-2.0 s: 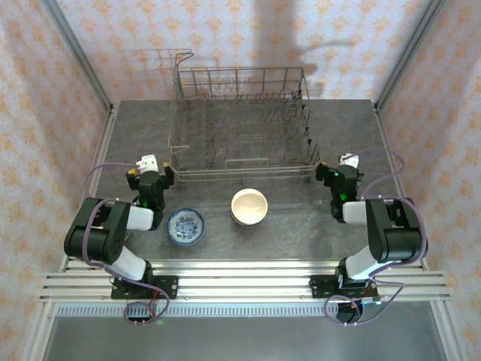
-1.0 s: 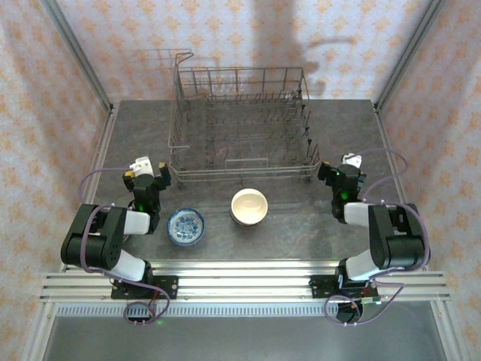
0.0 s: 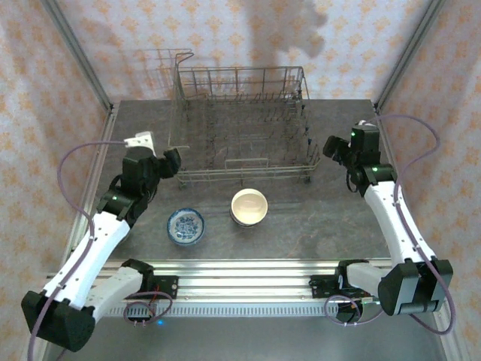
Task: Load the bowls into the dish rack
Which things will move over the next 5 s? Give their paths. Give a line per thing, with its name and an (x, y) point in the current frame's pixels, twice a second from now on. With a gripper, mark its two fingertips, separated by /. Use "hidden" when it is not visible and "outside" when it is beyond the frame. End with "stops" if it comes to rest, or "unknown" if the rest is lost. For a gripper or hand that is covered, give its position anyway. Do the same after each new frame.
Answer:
cream bowl: (249, 206) (249, 206) (249, 206) (249, 206) (249, 206) (251, 206) (254, 205) (256, 207) (258, 207) (260, 207) (264, 206)
robot's left gripper: (150, 155)/(171, 150) (201, 181)/(216, 181) (227, 196)/(241, 197) (235, 196)/(247, 197) (230, 195)/(244, 197) (233, 198)/(243, 200) (237, 202)/(239, 202) (240, 203)/(240, 203) (242, 202)/(242, 202) (245, 201)/(245, 201) (247, 200)/(247, 200)
robot's right gripper: (333, 144)/(356, 153) (319, 166)/(335, 170) (309, 185)/(321, 187) (309, 190)/(320, 193) (310, 194)/(321, 197) (310, 195)/(320, 197) (311, 196)/(319, 198) (307, 196)/(314, 198) (281, 201)/(289, 202) (275, 203)/(284, 203) (273, 204)/(280, 204)

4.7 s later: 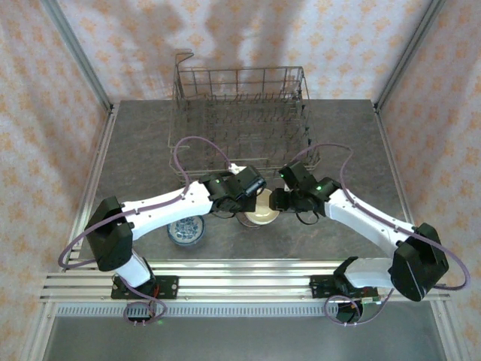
cream bowl: (262, 207) (265, 205) (269, 203) (273, 202) (281, 177) (291, 151) hidden hidden hidden hidden hidden
gray wire dish rack: (243, 124) (243, 124) (243, 124) (243, 124) (243, 124) (243, 124) (243, 124) (244, 124) (247, 124) (253, 125) (260, 126)
robot's left gripper: (245, 201)/(245, 201) (247, 200)/(247, 200) (249, 196)/(252, 196) (248, 186)/(261, 187) (210, 152)/(227, 149) (136, 146)/(152, 136) (138, 171)/(152, 162) (148, 181)/(162, 172) (158, 182)/(175, 175) (174, 185)/(191, 180) (174, 183)/(192, 178)
robot's right gripper: (273, 203)/(283, 203) (274, 203)/(279, 203) (281, 201)/(283, 201) (290, 199)/(290, 199) (304, 175)/(305, 175) (311, 149)/(312, 149) (322, 127)/(323, 127) (319, 119)/(320, 119) (318, 117)/(319, 117) (332, 115)/(332, 115) (334, 117)/(334, 117)

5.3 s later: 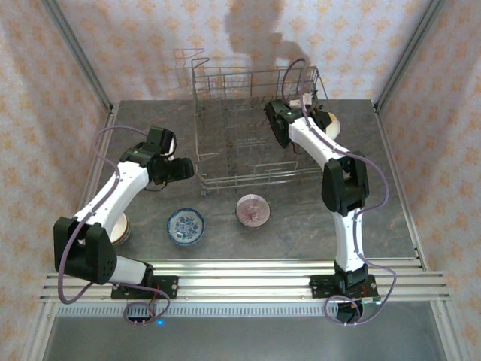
cream bowl: (327, 126) (324, 126) (321, 126) (321, 126) (321, 126) (320, 126) (312, 132) (313, 132) hidden (311, 140) (308, 141)
robot's right gripper: (333, 119)/(333, 118) (326, 119)/(326, 119) (324, 119)/(324, 119) (327, 118)/(328, 117) (327, 118)/(328, 118) (322, 121)/(324, 119) (314, 132)/(318, 126) (312, 137)/(321, 127) (309, 140)/(324, 130) (306, 143)/(324, 133) (303, 146)/(323, 135)

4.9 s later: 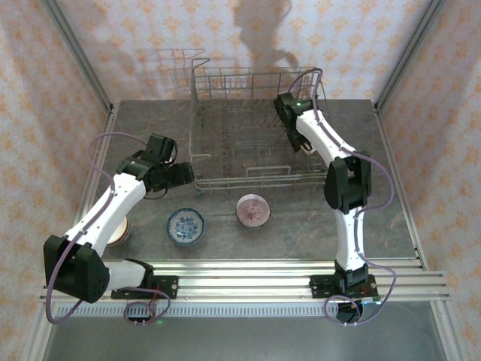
robot's left gripper: (168, 181)/(188, 176) (167, 181)/(188, 175) (168, 179)/(189, 174) (168, 178)/(190, 173) (169, 177)/(190, 172) (170, 176)/(192, 171) (177, 174)/(198, 170) (177, 172)/(199, 168) (197, 179)/(217, 178) (223, 207)/(242, 208) (230, 214)/(243, 211)
robot's right gripper: (304, 145)/(323, 135) (301, 144)/(323, 134) (299, 143)/(322, 136) (298, 142)/(323, 137) (298, 141)/(322, 136) (290, 133)/(314, 123) (274, 124)/(297, 113) (283, 121)/(308, 116) (301, 138)/(323, 136) (314, 165)/(333, 165) (319, 177)/(337, 177)

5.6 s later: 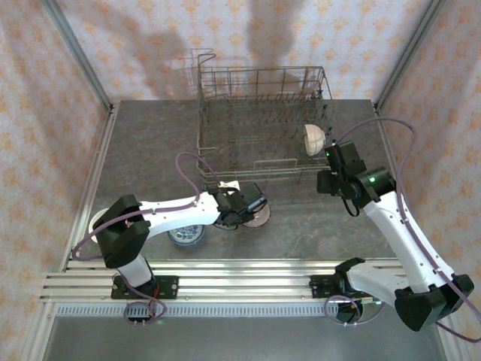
pink striped bowl: (253, 211) (255, 211) (257, 211) (257, 211) (259, 211) (261, 211) (264, 208) (268, 205) stops
robot's left gripper: (236, 215)/(243, 213) (237, 213)/(245, 211) (239, 212)/(244, 211) (240, 212)/(243, 212) (244, 210)/(244, 210) (245, 208)/(245, 208) (247, 205)/(247, 205) (251, 203)/(251, 203) (253, 203)/(253, 203) (253, 203)/(253, 203) (250, 199)/(260, 198)
robot's right gripper: (325, 182)/(343, 182) (322, 182)/(340, 182) (319, 181)/(337, 180) (318, 180)/(336, 180) (318, 179)/(335, 179) (309, 180)/(325, 179) (293, 190)/(307, 190) (281, 202)/(296, 202) (276, 207)/(289, 207) (280, 205)/(284, 206) (285, 201)/(285, 201)

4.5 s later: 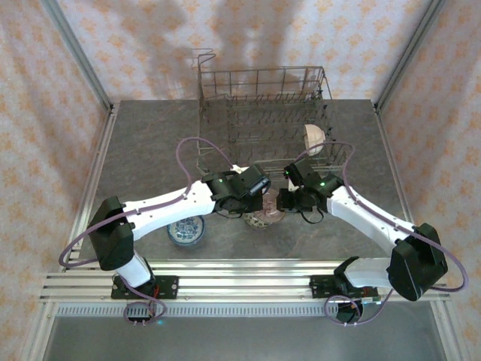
cream bowl: (314, 140) (314, 140) (314, 140) hidden (314, 140) (320, 141) (333, 139) (338, 139) stops
pink striped bowl: (268, 205) (269, 202) (275, 183) (281, 158) (283, 128) (294, 123) (313, 118) (324, 120) (327, 125) (323, 127) (320, 128)
gray wire dish rack: (268, 124) (268, 124) (268, 124) (268, 124) (268, 124) (275, 125) (287, 125) (292, 126) stops
robot's left gripper: (253, 203)/(253, 203) (250, 199)/(259, 199) (233, 171)/(251, 168) (177, 161)/(194, 151) (170, 172)/(185, 163) (185, 173)/(200, 167) (203, 173)/(217, 168) (208, 174)/(223, 169) stops
robot's right gripper: (280, 205)/(284, 206) (285, 201)/(285, 201) (294, 180)/(294, 180) (300, 157)/(300, 157) (301, 126)/(301, 126) (310, 115)/(310, 115) (328, 113)/(328, 113) (333, 118)/(333, 118) (333, 122)/(333, 122) (330, 122)/(330, 122) (323, 123)/(323, 123)

